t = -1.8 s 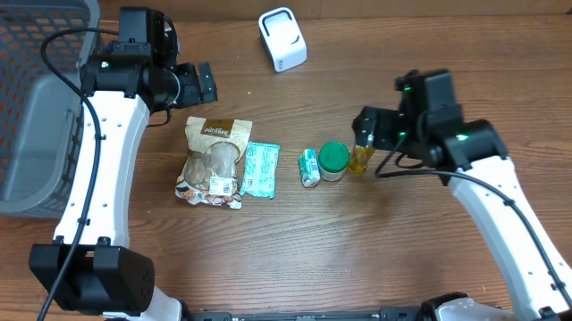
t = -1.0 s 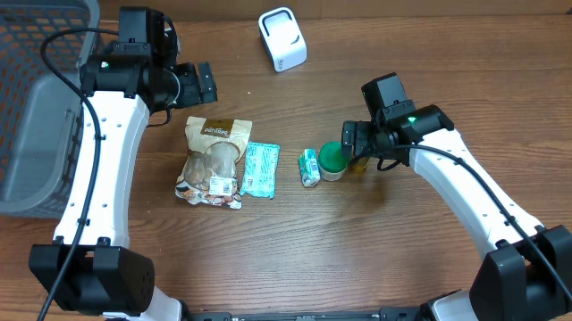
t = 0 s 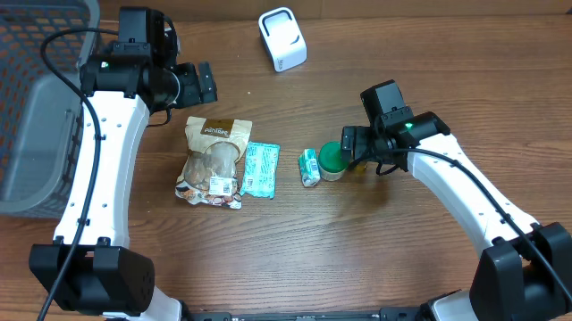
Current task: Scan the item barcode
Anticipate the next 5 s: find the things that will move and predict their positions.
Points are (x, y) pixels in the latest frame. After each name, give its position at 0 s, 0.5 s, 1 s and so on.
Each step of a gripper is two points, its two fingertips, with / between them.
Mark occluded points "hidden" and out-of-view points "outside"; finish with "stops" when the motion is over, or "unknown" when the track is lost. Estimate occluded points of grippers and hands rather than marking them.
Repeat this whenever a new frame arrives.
yellow liquid bottle: (362, 152) (362, 152) (362, 152) (364, 154) (368, 157) (358, 153) (341, 169) (334, 177) (332, 179) (327, 187) (328, 198)
robot's right gripper: (347, 147)/(389, 151) (350, 145)/(382, 148) (354, 142)/(380, 145) (358, 144)/(376, 146) (374, 146)/(389, 148) (367, 138)/(378, 142) (347, 159)/(356, 164) (347, 160)/(356, 165) (346, 161)/(355, 166) (341, 169)/(347, 174) (343, 183)/(349, 186)

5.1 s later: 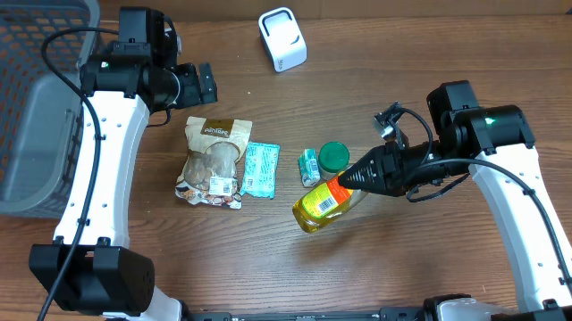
yellow liquid bottle: (329, 200) (329, 197) (324, 159) (315, 104) (305, 54) hidden (300, 9) (295, 13) (300, 9) hidden hidden
robot's right gripper: (343, 182)/(349, 185) (342, 180)/(348, 182) (340, 156)/(346, 155) (338, 96)/(347, 95) (308, 48)/(321, 43) (290, 34)/(301, 26) (289, 19)/(298, 11) (286, 25)/(295, 18) (290, 17)/(299, 10) (307, 6)/(318, 0) (378, 47)/(391, 45)

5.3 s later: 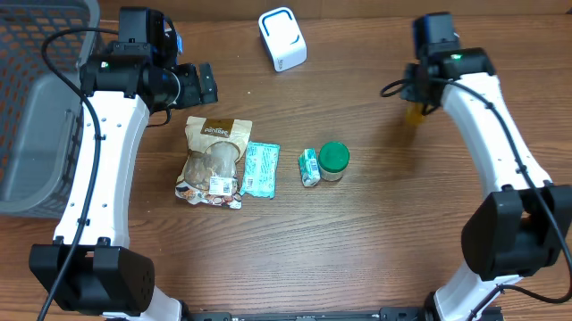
yellow liquid bottle: (416, 105) (423, 136) (420, 146) stops
robot's right gripper: (417, 89)/(429, 91) (426, 121)/(438, 125) (421, 128)/(432, 132) (409, 133)/(440, 143) (418, 104)/(453, 116) (360, 104)/(395, 112) (307, 132)/(350, 135) (309, 152)/(349, 156) (315, 163)/(354, 168) (322, 165)/(349, 168) (328, 167)/(345, 169)

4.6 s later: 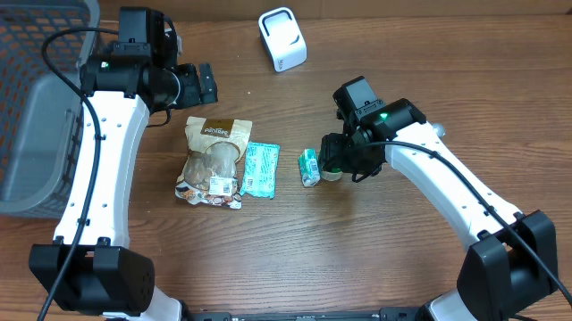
robot's right gripper: (322, 165)/(349, 168) (329, 168)/(345, 170) (330, 162)/(351, 166) (322, 146)/(358, 155) (312, 152)/(351, 160) (296, 163)/(318, 164) (287, 173)/(307, 171) (292, 174)/(310, 172) (296, 177)/(313, 174) (303, 172)/(319, 170) (312, 172)/(313, 172)

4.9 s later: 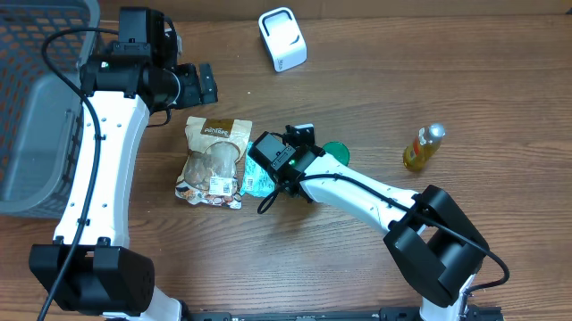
robot's right gripper: (311, 172)/(314, 171) (309, 171)/(309, 171) (301, 172)/(301, 172) (296, 172)/(296, 172) (289, 174)/(289, 174) (274, 174)/(281, 174) (258, 172)/(276, 169) (273, 168)/(306, 165) (293, 166)/(330, 170) (294, 172)/(321, 177) (298, 172)/(314, 176)

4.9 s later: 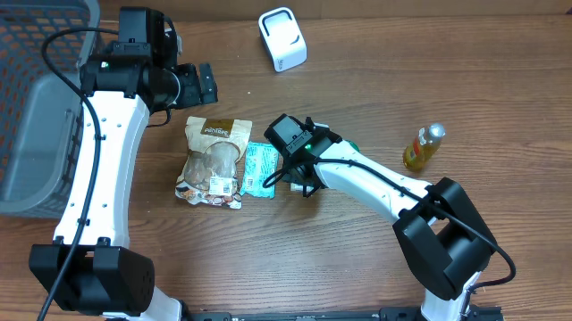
small teal tissue pack: (301, 173) (301, 173) (301, 173) (301, 173) (301, 173) (298, 175) (292, 177) stops
robot's right gripper: (297, 172)/(315, 176) (306, 175)/(313, 177) (294, 177)/(306, 180) (306, 179)/(319, 181) (304, 180)/(314, 181) (298, 180)/(309, 182) (289, 182)/(302, 183) (290, 180)/(309, 182) (293, 175)/(306, 178) (297, 181)/(303, 183) (297, 181)/(301, 182)

